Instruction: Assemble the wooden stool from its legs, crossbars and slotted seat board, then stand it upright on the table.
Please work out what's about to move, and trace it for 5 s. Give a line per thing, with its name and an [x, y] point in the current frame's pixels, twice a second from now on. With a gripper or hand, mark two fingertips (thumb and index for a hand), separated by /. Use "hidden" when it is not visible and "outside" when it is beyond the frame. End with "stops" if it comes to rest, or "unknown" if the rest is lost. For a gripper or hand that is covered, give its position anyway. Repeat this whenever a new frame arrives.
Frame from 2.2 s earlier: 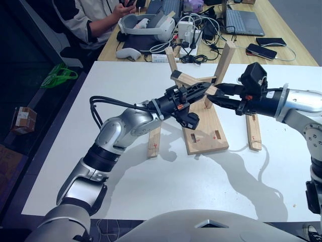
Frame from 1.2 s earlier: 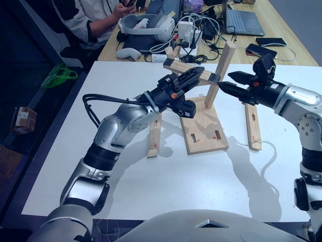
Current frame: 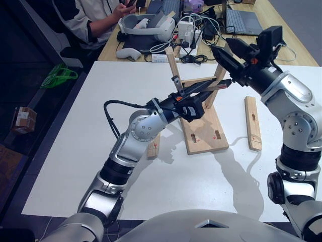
wooden crossbar with black ends: [207, 88] [205, 87] [211, 84] [165, 55] [133, 110] [141, 115] [140, 115] [137, 114] [136, 113] [135, 111] [141, 108]
slotted wooden leg marked 4: [155, 129] [155, 129] [155, 129] [155, 129] [155, 129] [155, 129] [152, 128] [149, 127] [149, 127] [148, 127] [151, 124]
left gripper: [214, 80]/[214, 89] [211, 78]/[211, 87] [215, 77]/[216, 85] [172, 52]/[169, 58] [139, 107]/[135, 109] [146, 111]/[142, 114] [145, 111]/[142, 114] [142, 109]/[139, 112] [141, 109]/[138, 111] [140, 108]/[136, 109] [146, 105]/[142, 105]
right gripper: [211, 46]/[226, 39] [202, 49]/[213, 44] [184, 47]/[199, 44] [213, 52]/[229, 47] [201, 96]/[215, 92] [201, 99]/[214, 95] [200, 101]/[213, 97] stops

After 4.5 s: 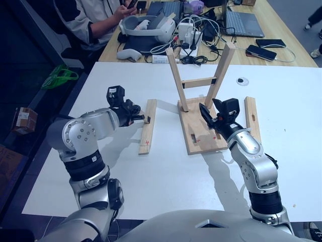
wooden crossbar with black ends: [135, 111] [141, 108] [145, 108] [144, 113] [143, 119] [150, 120] [163, 107] [167, 91] [164, 108] [167, 99] [167, 99]
slotted wooden leg marked 4: [148, 127] [151, 124] [153, 122] stops
left gripper: [140, 108]/[136, 109] [146, 105]/[142, 105] [149, 106]/[145, 105] [148, 114]/[144, 111] [147, 121]/[144, 118] [152, 124]/[148, 119] [166, 112]/[159, 106] [169, 98]/[162, 91] [166, 113]/[160, 107] [170, 106]/[163, 99] [169, 109]/[162, 102]
right gripper: [199, 103]/[212, 98] [198, 102]/[211, 98] [197, 102]/[210, 97] [197, 102]/[210, 97] [197, 102]/[210, 97] [183, 94]/[195, 86] [174, 94]/[186, 85] [174, 99]/[185, 91] [175, 84]/[187, 75] [173, 88]/[184, 78] [168, 69]/[180, 59]

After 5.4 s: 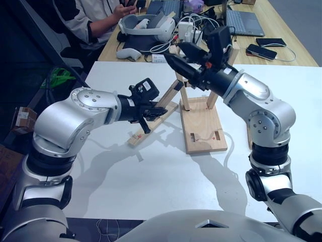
wooden crossbar with black ends: [167, 98] [166, 99] [164, 95] [150, 76] [165, 94] [178, 104] [182, 104] [174, 98] [165, 97] [159, 103] [155, 107]
left gripper: [168, 111]/[162, 103] [166, 108]/[159, 100] [166, 102]/[158, 94] [156, 79]/[148, 73] [167, 99]/[161, 92] [176, 113]/[171, 106] [180, 114]/[176, 108] [177, 108]/[172, 103] [171, 106]/[166, 102] [168, 110]/[164, 107] [166, 112]/[162, 109]
right gripper: [164, 54]/[178, 44] [169, 86]/[180, 75] [171, 91]/[182, 81] [183, 90]/[195, 84] [178, 91]/[190, 87] [178, 92]/[190, 88] [181, 90]/[192, 86] [177, 87]/[188, 82] [178, 83]/[189, 78] [182, 81]/[194, 76] [185, 80]/[198, 74]

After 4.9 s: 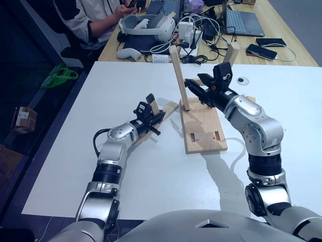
wooden crossbar with black ends: [154, 107] [155, 106] [152, 106] [152, 110] [154, 115] [159, 117] [160, 118] [161, 118] stops
slotted wooden leg marked 4: [154, 124] [154, 124] [150, 123] [152, 128] [155, 132] [159, 135] [159, 135] stops
seat board with two legs attached: [203, 104] [203, 104] [203, 104] [203, 104] [204, 104] [207, 104] [209, 104] [210, 105] stops
left gripper: [166, 112]/[162, 110] [166, 110]/[162, 107] [160, 109]/[157, 106] [161, 115]/[158, 112] [164, 120]/[160, 118] [168, 123]/[164, 120] [170, 123]/[166, 120] [170, 123]/[166, 121] stops
right gripper: [185, 80]/[198, 74] [186, 81]/[198, 75] [185, 82]/[197, 76] [185, 83]/[197, 77] [166, 81]/[178, 75] [135, 74]/[147, 67] [126, 92]/[137, 83] [128, 105]/[138, 98] [128, 56]/[141, 49] [128, 95]/[139, 88] [131, 94]/[142, 87]

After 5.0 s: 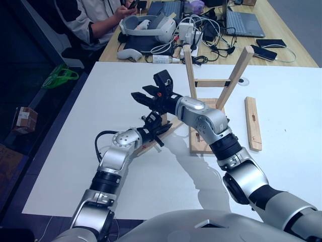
wooden crossbar with black ends: [164, 118] [164, 118] [163, 118] [159, 117] [147, 110] [134, 104] [131, 101] [131, 99] [130, 98] [136, 108] [132, 107]
slotted wooden leg marked 4: [162, 134] [162, 134] [161, 134] [159, 134] [149, 129] [139, 123] [137, 120] [138, 118] [139, 115] [142, 125] [139, 123]
left gripper: [173, 124]/[169, 121] [173, 124]/[169, 121] [172, 124]/[168, 121] [168, 122]/[165, 120] [155, 115]/[151, 113] [142, 107]/[138, 107] [140, 103]/[135, 103] [140, 101]/[135, 101] [139, 99]/[135, 99] [144, 109]/[140, 109] [141, 107]/[137, 107]
right gripper: [131, 94]/[142, 87] [131, 93]/[142, 87] [132, 92]/[144, 86] [143, 91]/[154, 86] [180, 89]/[192, 87] [217, 88]/[230, 88] [233, 90]/[246, 91] [243, 93]/[257, 93] [254, 95]/[268, 96] [254, 105]/[267, 105] [253, 106]/[266, 107]
hand on the left: [134, 9]/[137, 11] [135, 9]/[138, 13] [134, 10]/[138, 14] [129, 14]/[132, 17] [112, 28]/[115, 31] [96, 43]/[98, 46] outside outside outside outside outside
hand on the right: [128, 5]/[137, 4] [128, 6]/[136, 7] [128, 6]/[135, 9] [126, 6]/[133, 10] outside outside outside outside outside outside outside

